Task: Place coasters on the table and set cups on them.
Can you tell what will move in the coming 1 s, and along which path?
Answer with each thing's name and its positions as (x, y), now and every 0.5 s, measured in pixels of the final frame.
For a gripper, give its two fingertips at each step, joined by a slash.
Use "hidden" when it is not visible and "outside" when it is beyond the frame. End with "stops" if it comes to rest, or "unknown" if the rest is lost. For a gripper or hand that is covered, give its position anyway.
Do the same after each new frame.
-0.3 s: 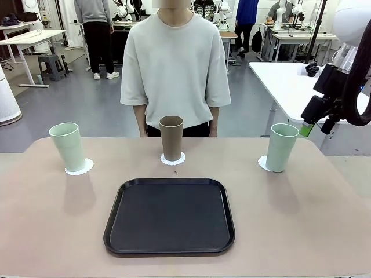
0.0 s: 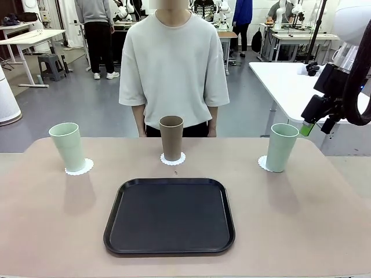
robot's right gripper: (325, 132)/(304, 134) (325, 132)/(304, 134) (348, 127)/(347, 106)

